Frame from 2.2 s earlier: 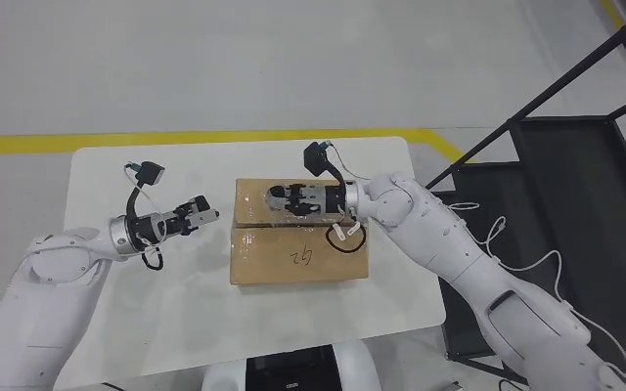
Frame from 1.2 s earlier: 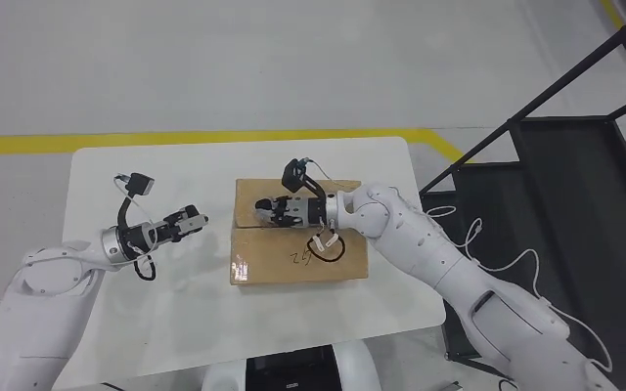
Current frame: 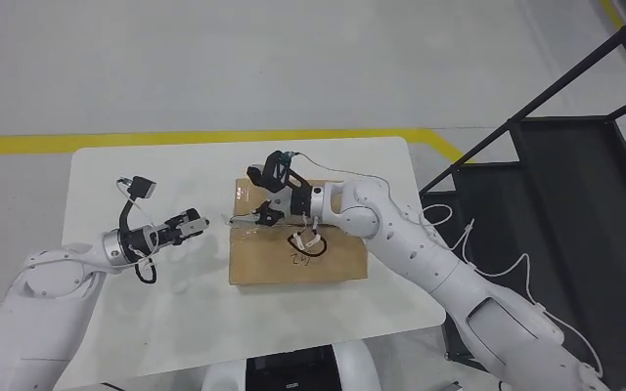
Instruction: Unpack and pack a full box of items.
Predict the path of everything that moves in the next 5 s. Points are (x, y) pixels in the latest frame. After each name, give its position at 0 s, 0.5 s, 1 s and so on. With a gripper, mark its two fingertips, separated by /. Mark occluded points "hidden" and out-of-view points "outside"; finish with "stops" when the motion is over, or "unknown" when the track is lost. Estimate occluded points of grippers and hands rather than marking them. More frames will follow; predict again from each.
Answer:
robot's left gripper: (206, 218)/(206, 223) (206, 221)/(206, 225) (213, 223)/(215, 227) (239, 224)/(250, 232) (235, 218)/(244, 224) (202, 215)/(205, 221) (203, 216)/(207, 224) (197, 218)/(200, 226) (200, 217)/(202, 225) (225, 198)/(229, 215) (250, 189)/(256, 210)
robot's right gripper: (232, 226)/(250, 172) (221, 209)/(243, 147) (211, 204)/(231, 139) (213, 205)/(233, 138) (213, 204)/(234, 137) (266, 219)/(277, 157) (277, 239)/(292, 185) (254, 248)/(265, 196) (243, 283)/(234, 221) (277, 226)/(286, 167) (283, 233)/(299, 188)

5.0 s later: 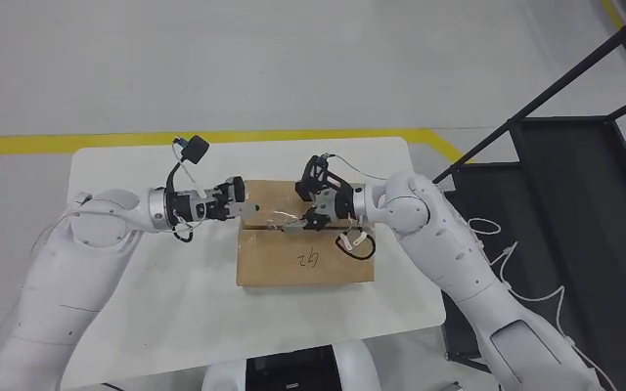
brown cardboard box: (305, 233) (305, 233) (305, 233) (305, 233) (305, 233) (305, 236) (305, 241) (303, 242) (298, 244) (292, 244) (289, 244)
robot's left gripper: (250, 189)/(256, 210) (228, 185)/(230, 198) (190, 200)/(190, 207) (187, 209)/(185, 214) (187, 208)/(185, 213) (187, 208)/(185, 213) (192, 210)/(192, 214) (195, 211)/(195, 214) (191, 211)/(192, 213) stops
robot's right gripper: (283, 233)/(299, 188) (253, 261)/(259, 207) (247, 265)/(248, 203) (269, 229)/(292, 174) (239, 243)/(261, 185) (239, 217)/(244, 204) (243, 211)/(243, 211) (231, 232)/(231, 231) (217, 236)/(217, 236) (212, 244)/(212, 244) (212, 248)/(212, 247)

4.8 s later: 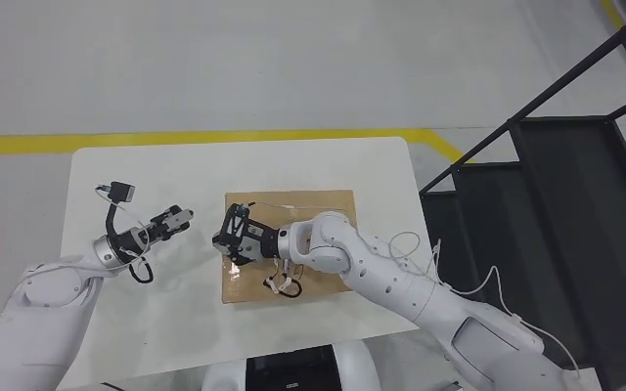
robot's left gripper: (189, 212)/(190, 214) (187, 213)/(187, 214) (191, 212)/(191, 214) (181, 192)/(173, 206) (242, 216)/(233, 236) (250, 222)/(245, 240) (206, 206)/(191, 213) (204, 215)/(190, 222) (221, 221)/(217, 222) (215, 221)/(215, 218) (218, 221)/(216, 216)
robot's right gripper: (213, 247)/(213, 246) (206, 259)/(214, 235) (210, 258)/(227, 193) (259, 263)/(266, 218) (285, 251)/(292, 225) (287, 253)/(295, 229) (270, 239)/(271, 236) (243, 230)/(259, 237) (270, 215)/(273, 230) (284, 213)/(285, 231) (300, 223)/(304, 238)

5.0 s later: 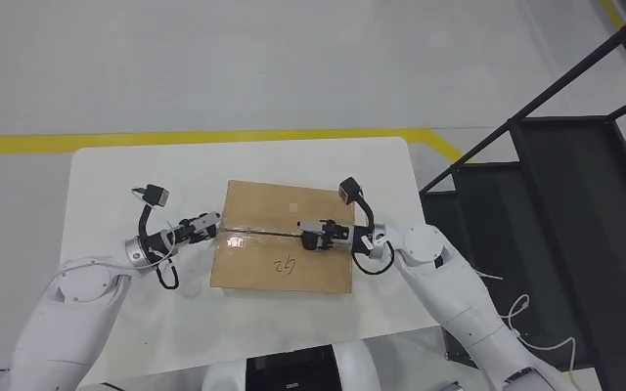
robot's left gripper: (218, 221)/(216, 216) (224, 220)/(223, 215) (228, 221)/(227, 215) (220, 216)/(217, 211) (193, 207)/(181, 208) (187, 204)/(174, 207) (208, 220)/(199, 223) (203, 202)/(191, 210) (214, 217)/(205, 221) (225, 218)/(218, 220) (204, 206)/(192, 212)
robot's right gripper: (300, 223)/(304, 238) (328, 226)/(332, 240) (357, 224)/(359, 240) (374, 217)/(370, 227) (391, 217)/(379, 196) (392, 214)/(381, 193) (392, 214)/(381, 193) (392, 214)/(381, 193) (392, 214)/(381, 193) (392, 214)/(381, 193) (383, 219)/(374, 199)

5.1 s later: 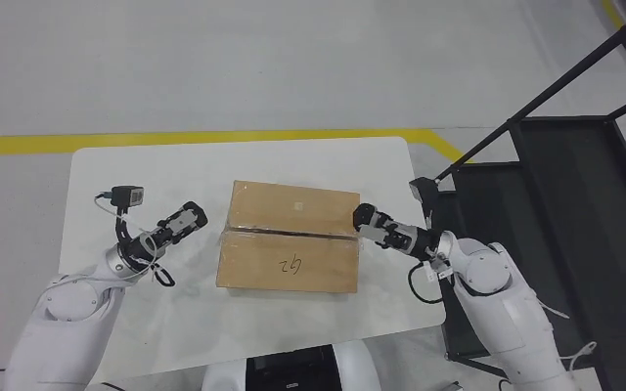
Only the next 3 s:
robot's left gripper: (206, 208)/(192, 215) (206, 214)/(194, 222) (208, 217)/(197, 225) (223, 226)/(220, 228) (230, 225)/(226, 226) (233, 220)/(228, 220) (231, 218)/(227, 218)
robot's right gripper: (361, 232)/(355, 213) (311, 232)/(310, 228) (303, 236)/(308, 236) (304, 238)/(308, 237) (305, 239)/(309, 237) (344, 223)/(332, 214) (403, 183)/(382, 177)

